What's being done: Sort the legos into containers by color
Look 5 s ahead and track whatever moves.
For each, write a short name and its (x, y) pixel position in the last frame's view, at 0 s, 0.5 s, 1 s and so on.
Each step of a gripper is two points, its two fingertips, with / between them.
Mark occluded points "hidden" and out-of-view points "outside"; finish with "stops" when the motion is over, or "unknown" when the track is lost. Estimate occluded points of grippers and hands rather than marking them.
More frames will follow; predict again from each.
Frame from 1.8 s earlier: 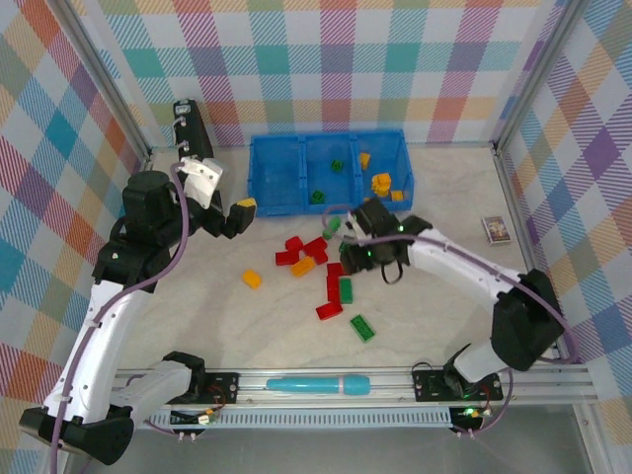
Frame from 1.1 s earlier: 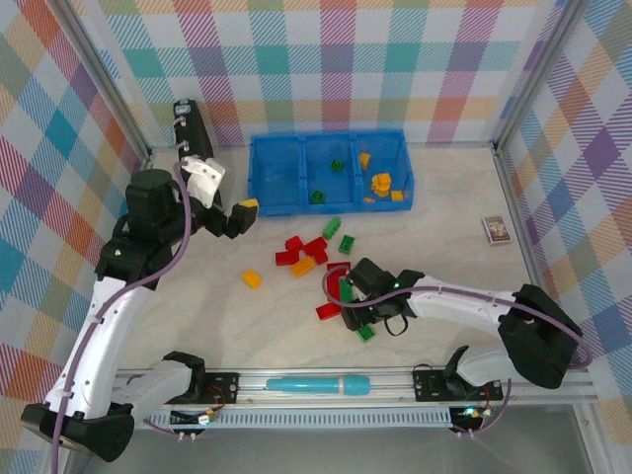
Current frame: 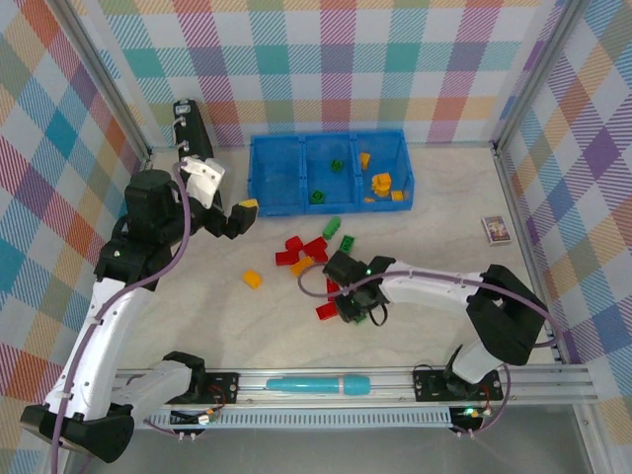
long green brick: (355, 312) hidden hidden hidden (327, 172) stops
short green brick: (347, 244) (347, 244) (347, 244) (347, 244) (347, 244) (347, 244) (347, 244) (347, 244) (347, 242) (350, 231) hidden
robot's right gripper: (347, 311)/(358, 305) (352, 196)/(363, 190) (336, 144)/(347, 139) (327, 164)/(338, 160) (325, 176)/(337, 172) (336, 190)/(351, 188) (327, 248)/(350, 250) (332, 246)/(359, 249) (343, 244)/(357, 245) (344, 229)/(353, 229) (328, 171)/(337, 169)

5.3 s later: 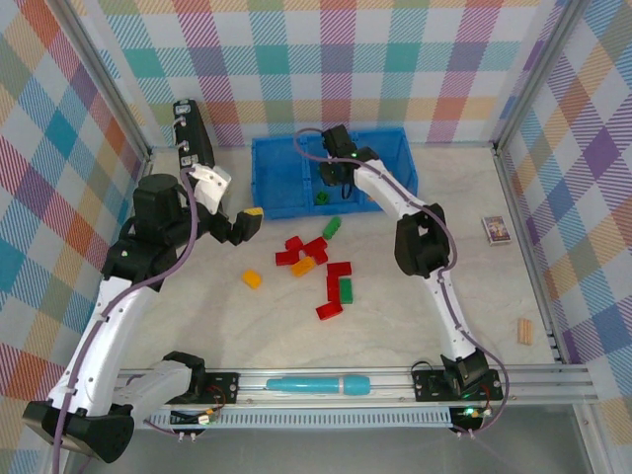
narrow green brick: (332, 227) (332, 227) (332, 227) (332, 227) (332, 227) (333, 226) (339, 222) (343, 219) hidden (344, 196) (347, 196)
robot's left gripper: (228, 185)/(260, 210) (230, 185)/(262, 210) (228, 185)/(261, 210) (223, 184)/(257, 209) (222, 183)/(256, 209) (223, 184)/(257, 209) (224, 184)/(257, 209) (226, 184)/(259, 209) (226, 181)/(260, 200) (217, 220)/(253, 214) (223, 269)/(255, 256)
robot's right gripper: (331, 175)/(339, 173) (331, 176)/(343, 174) (324, 176)/(341, 174) (313, 195)/(332, 194) (327, 226)/(345, 227) (322, 228)/(341, 230) (332, 230)/(340, 231) (337, 196)/(345, 196) (333, 173)/(342, 172) (324, 184)/(345, 179) (330, 140)/(361, 120)

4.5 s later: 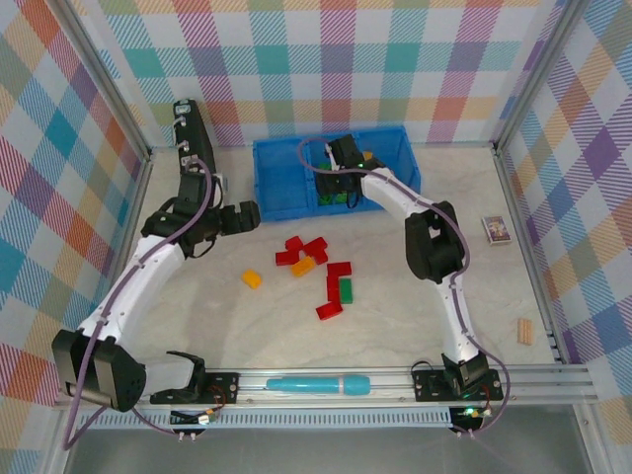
blue three-compartment bin: (337, 173) (328, 178) (323, 182) (323, 182) (329, 178) (333, 180) (331, 187) stops
narrow green brick: (344, 196) (347, 196) (349, 196) (349, 196) (349, 196) (346, 201) (341, 210) (341, 210) (341, 210) (341, 210) hidden
robot's left gripper: (217, 221)/(253, 215) (223, 270)/(255, 256) (222, 284)/(253, 269) (220, 289)/(251, 273) (223, 292)/(255, 277) (222, 298)/(252, 280) (228, 292)/(256, 274) (230, 289)/(251, 273) (244, 285)/(252, 279) (275, 244)/(285, 240) (354, 192)/(365, 190)
robot's right gripper: (324, 184)/(345, 179) (330, 139)/(361, 120) (343, 147)/(370, 130) (350, 161)/(369, 151) (355, 172)/(365, 169) (357, 181)/(365, 181) (351, 200)/(368, 201) (337, 180)/(363, 177) (354, 132)/(391, 111) (397, 132)/(441, 108) (403, 112)/(447, 102)

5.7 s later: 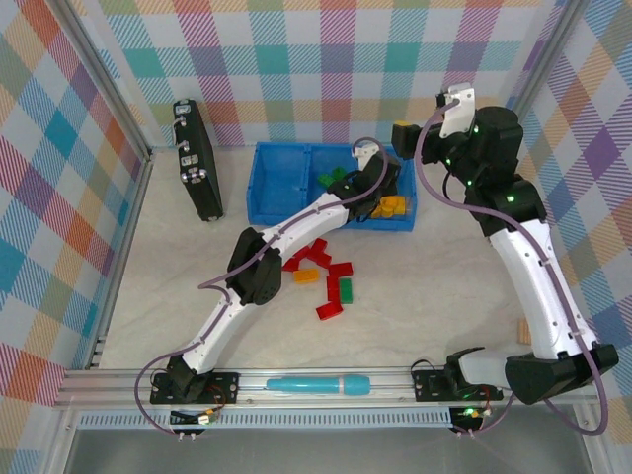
robot's left gripper: (376, 177)/(388, 175) (368, 177)/(387, 175) (297, 215)/(325, 214) (276, 272)/(303, 266) (294, 269)/(322, 265) (294, 268)/(323, 269) (291, 275)/(320, 275) (291, 279)/(314, 278) (291, 276)/(312, 276) (342, 208)/(363, 204) (380, 186)/(398, 179)
robot's right gripper: (399, 123)/(442, 113) (398, 125)/(440, 114) (399, 126)/(441, 113) (390, 127)/(430, 116) stops

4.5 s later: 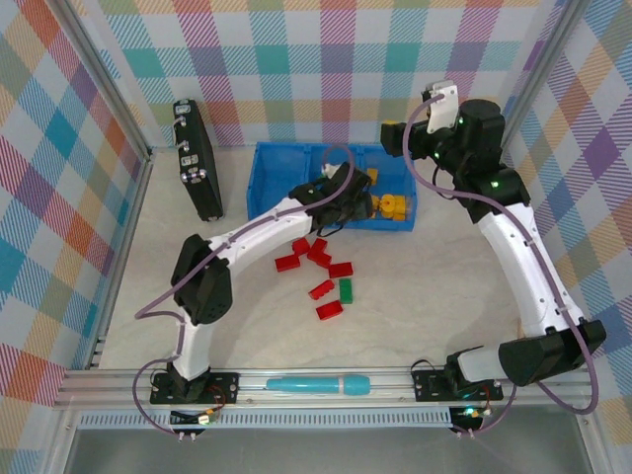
robot's left gripper: (341, 208)/(362, 205) (379, 186)/(398, 180) (378, 186)/(397, 176) (376, 187)/(402, 178) (311, 191)/(344, 203) (295, 255)/(319, 279) (299, 269)/(321, 292) (307, 279)/(327, 300) (318, 284)/(329, 295) (311, 260)/(321, 268) (293, 201)/(313, 209)

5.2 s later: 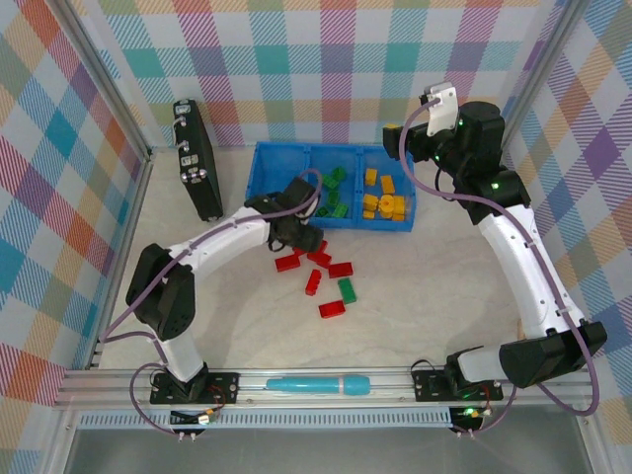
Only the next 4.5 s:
long green brick: (347, 290) (347, 290) (347, 290) (347, 290) (347, 290) (347, 290) (347, 290) (347, 290) (346, 281) (345, 266)
long red brick: (313, 282) (313, 282) (311, 279) hidden hidden (288, 202) stops
robot's left gripper: (292, 234)/(314, 242) (304, 274)/(325, 283) (310, 284)/(317, 287) (288, 207)/(296, 209) (274, 186)/(281, 186) (270, 184)/(289, 184) (310, 221)/(334, 222) (337, 285)/(360, 284) (337, 292)/(355, 290) (339, 289)/(349, 289)

